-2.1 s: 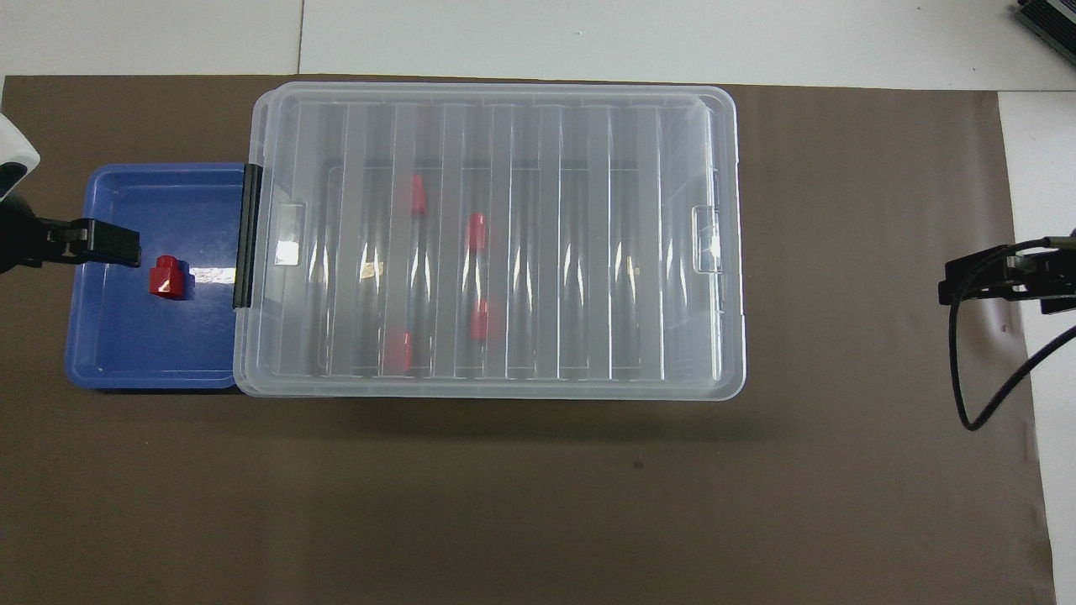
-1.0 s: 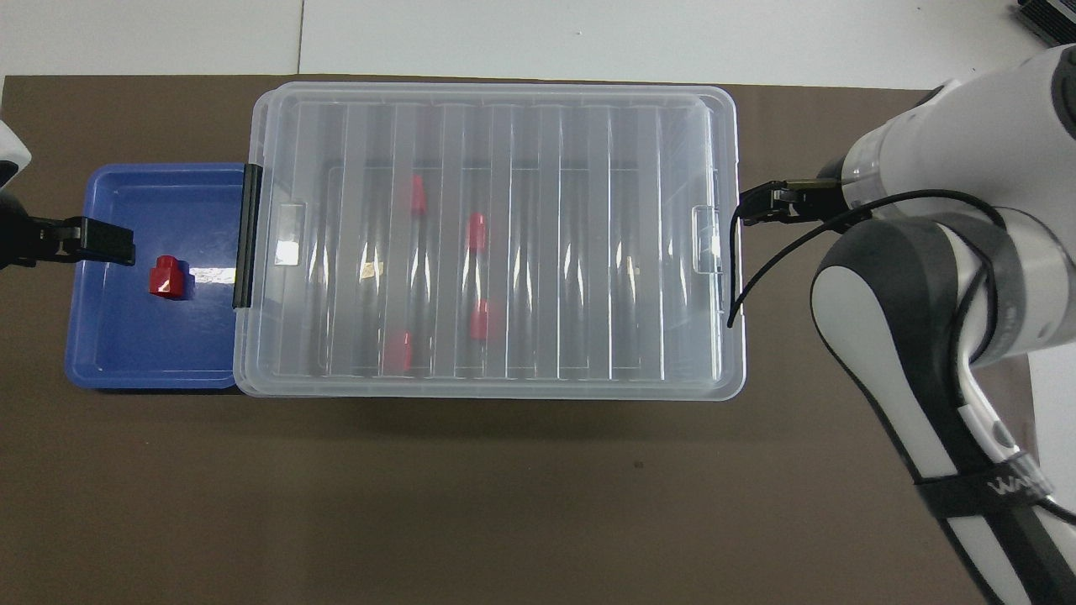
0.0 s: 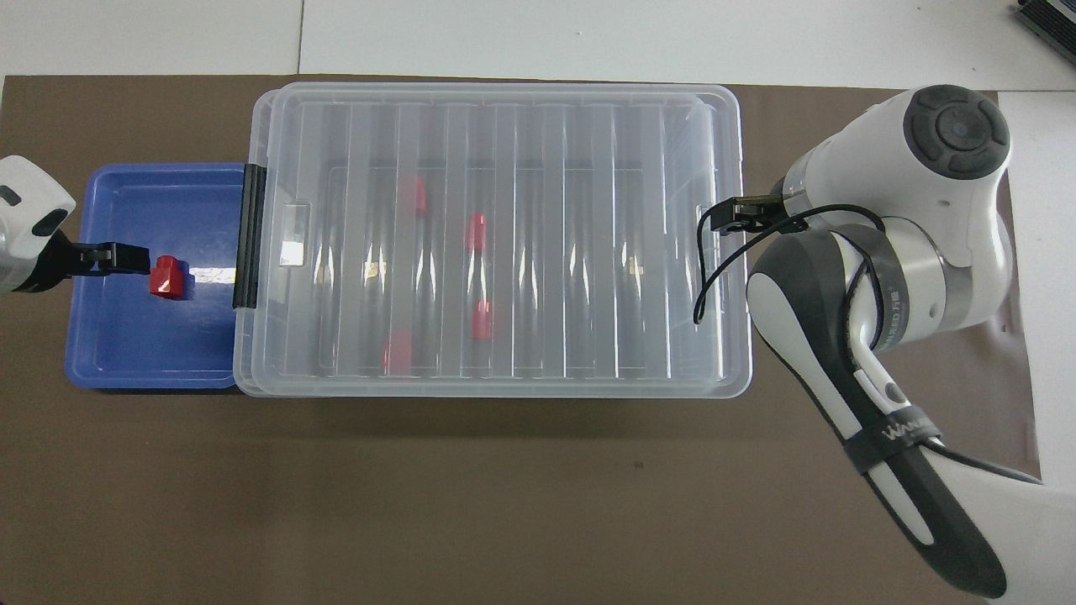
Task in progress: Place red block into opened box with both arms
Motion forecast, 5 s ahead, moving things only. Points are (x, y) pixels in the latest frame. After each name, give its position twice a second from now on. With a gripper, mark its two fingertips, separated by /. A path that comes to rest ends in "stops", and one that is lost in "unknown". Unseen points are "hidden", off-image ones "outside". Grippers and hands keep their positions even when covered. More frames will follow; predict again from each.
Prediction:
red block: (166, 277) (166, 277) (166, 277) (166, 277) (157, 270) (136, 252) (188, 239) (276, 235) (325, 248) (367, 268) (375, 269)
clear ribbed plastic lid: (501, 239) (561, 239) (607, 239) (637, 239) (648, 240) (654, 241) stops
robot's left gripper: (139, 263)/(64, 267) (170, 268)/(104, 273) (187, 271)/(125, 276) (186, 273)/(131, 278) (174, 274)/(151, 276) (138, 250)/(113, 252) (200, 227)/(172, 235) (281, 217)/(255, 227) (354, 249)/(332, 258) (374, 263)/(354, 271) (383, 262)/(364, 270)
robot's right gripper: (796, 226)/(727, 226) (851, 219)/(780, 217) (897, 222)/(825, 218) (928, 226)/(854, 222) (941, 229)/(866, 225) (956, 230)/(880, 227) (976, 224)/(896, 220) (1039, 261)/(947, 249) (1039, 294)/(947, 278) stops

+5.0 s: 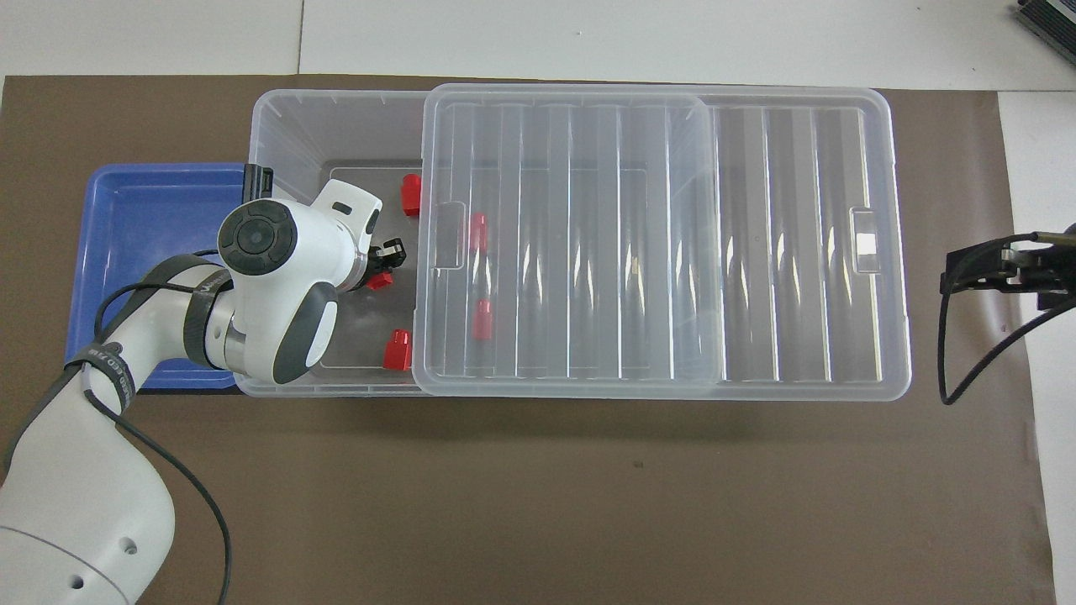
clear ribbed plastic lid: (659, 242) (659, 242) (659, 242) (659, 242) (659, 242) (659, 242) (657, 242) (635, 242) (568, 242) (526, 240) (506, 240)
robot's left gripper: (383, 262)/(364, 270) (395, 259)/(342, 279) (369, 251)/(308, 276) (289, 228)/(215, 259) (148, 233)/(57, 254) (77, 263)/outside (94, 262)/outside (111, 261)/(16, 269) (139, 257)/(44, 260) (135, 257)/(42, 262) (143, 260)/(51, 265)
robot's right gripper: (1039, 299)/(947, 284) (1040, 299)/(948, 284) (1040, 299)/(948, 284) (1029, 296)/(939, 286) (1025, 294)/(941, 286) (1017, 250)/(988, 252) (929, 221)/(928, 221) (873, 212)/(873, 212) (803, 215)/(803, 215) (760, 223)/(760, 223) (745, 224)/(744, 224)

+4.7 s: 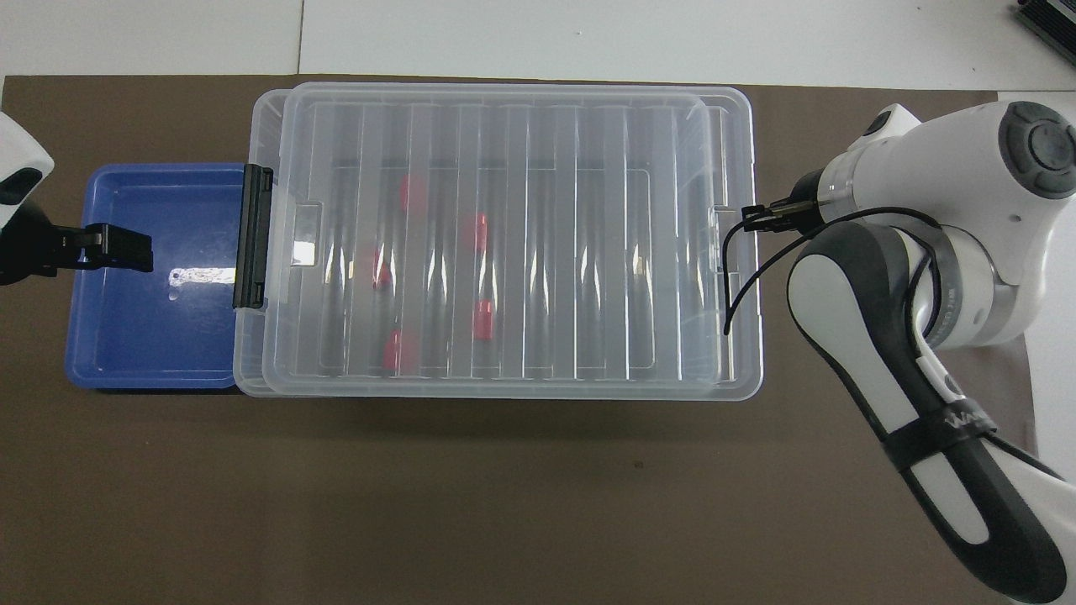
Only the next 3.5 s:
clear ribbed plastic lid: (514, 240) (499, 240) stops
robot's left gripper: (141, 259)/(49, 264) (145, 260)/(54, 266) (149, 266)/(58, 271) (155, 270)/(66, 276) (157, 277)/(69, 284) (158, 277)/(70, 284) (158, 277)/(71, 284) (136, 275)/(43, 285)
robot's right gripper: (753, 224)/(753, 224) (739, 225)/(738, 225) (732, 228)/(732, 228) (768, 221)/(746, 222) (903, 229)/(826, 225) (1012, 304)/(922, 293) (1019, 307)/(926, 300) (1034, 308)/(938, 300)

